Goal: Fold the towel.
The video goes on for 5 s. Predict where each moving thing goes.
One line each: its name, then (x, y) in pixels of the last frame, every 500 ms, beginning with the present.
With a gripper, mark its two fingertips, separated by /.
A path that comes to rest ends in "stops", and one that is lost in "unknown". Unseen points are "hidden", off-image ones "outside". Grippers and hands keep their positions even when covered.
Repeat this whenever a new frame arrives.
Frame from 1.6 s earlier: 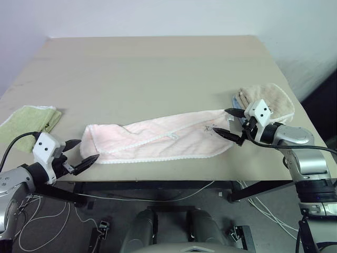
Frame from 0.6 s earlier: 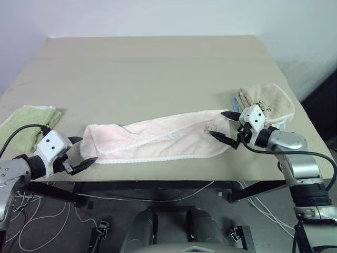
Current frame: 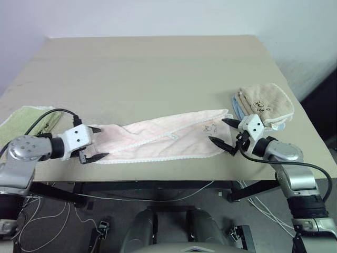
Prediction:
pink towel: (160, 139) (160, 139) (160, 139) (160, 139) (160, 139) (161, 138) (161, 138) (161, 138) (161, 138) (161, 124) (160, 100)
left gripper: (102, 130)/(109, 153) (105, 132)/(112, 155) (107, 131)/(113, 154) (102, 125)/(106, 149) (97, 125)/(99, 151) (100, 131)/(101, 147) (103, 137)/(104, 143) (103, 138)/(105, 141) (103, 137)/(105, 140) (98, 119)/(99, 122) (88, 90)/(89, 93)
right gripper: (221, 120)/(208, 137) (222, 118)/(208, 135) (222, 117)/(208, 134) (221, 118)/(208, 135) (220, 118)/(207, 135) (224, 106)/(210, 125) (228, 94)/(213, 115) (225, 98)/(216, 114) (219, 107)/(218, 116) (224, 99)/(225, 103) (235, 79)/(235, 83)

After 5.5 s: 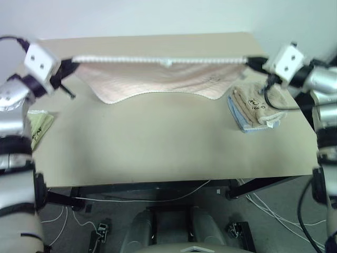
pink towel: (159, 77) (164, 121) (164, 127) (162, 122) (163, 121) (163, 121) (163, 121) (165, 120) (171, 119) (176, 118) (173, 118)
left gripper: (78, 61)/(79, 64) (88, 133)/(90, 136) (92, 133)/(94, 135) (98, 113)/(99, 115) (96, 107)/(103, 112) (84, 99)/(103, 110) (86, 102)/(105, 116) (103, 107)/(119, 123) (116, 112)/(131, 129) (129, 117)/(143, 135) (135, 120)/(149, 137)
right gripper: (245, 60)/(245, 63) (239, 131)/(238, 136) (235, 132)/(233, 136) (227, 107)/(225, 111) (226, 99)/(222, 109) (231, 92)/(221, 111) (220, 125)/(215, 128) (220, 135)/(218, 132) (230, 131)/(228, 127) (240, 127)/(238, 123) (226, 123)/(224, 119)

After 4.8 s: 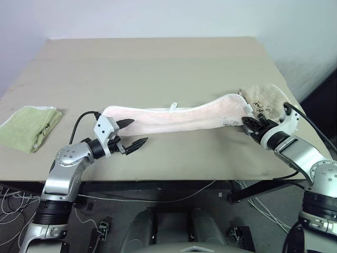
pink towel: (179, 117) (164, 119) (155, 120) (154, 120) (153, 120) (151, 121) (152, 121) (152, 121) (154, 121) (154, 121) (127, 115)
left gripper: (134, 120)/(148, 138) (137, 120)/(151, 137) (138, 121)/(152, 138) (136, 123)/(151, 139) (134, 125)/(149, 140) (131, 127)/(148, 141) (118, 134)/(137, 137) (113, 132)/(118, 126) (111, 129)/(115, 116) (109, 127)/(111, 121) (78, 112)/(79, 109)
right gripper: (244, 121)/(242, 118) (199, 125)/(197, 122) (171, 128)/(168, 126) (180, 112)/(171, 116) (182, 108)/(176, 114) (173, 118)/(171, 122) (176, 111)/(175, 115) (179, 112)/(178, 116) (184, 111)/(183, 115) (186, 111)/(185, 114) (194, 107)/(193, 110)

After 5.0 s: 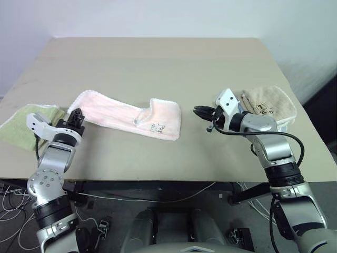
pink towel: (127, 115) (147, 115) (157, 118) (157, 119) (157, 119) (156, 122) (155, 122) (155, 122) (160, 122) (164, 122) (165, 122)
left gripper: (78, 112)/(79, 109) (131, 95)/(132, 93) (167, 120)/(169, 121) (165, 116)/(178, 129) (144, 104)/(152, 110) (147, 114)/(151, 117) (132, 101)/(135, 101) (128, 111)/(130, 109) (140, 123)/(145, 116) (150, 129)/(156, 120) (151, 130)/(155, 126)
right gripper: (194, 107)/(193, 110) (201, 108)/(199, 110) (202, 109)/(201, 112) (201, 109)/(200, 112) (180, 99)/(179, 102) (163, 119)/(162, 121) (167, 116)/(166, 118) (177, 111)/(177, 113) (183, 112)/(182, 114) (185, 113)/(184, 115) (185, 112)/(184, 114)

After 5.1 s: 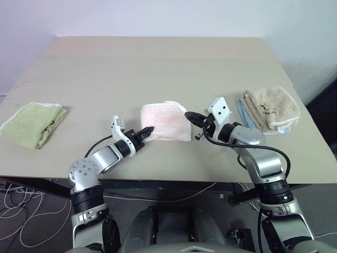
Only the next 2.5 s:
pink towel: (166, 122) (110, 82) (29, 95) (35, 108) (39, 107) (38, 108)
left gripper: (152, 130)/(154, 127) (103, 84)/(104, 80) (22, 101)/(22, 96) (21, 123)/(21, 114) (78, 114)/(88, 110) (106, 105)/(127, 111)
right gripper: (185, 112)/(184, 114) (193, 101)/(192, 103) (193, 102)/(192, 104) (191, 104)/(190, 106) stops

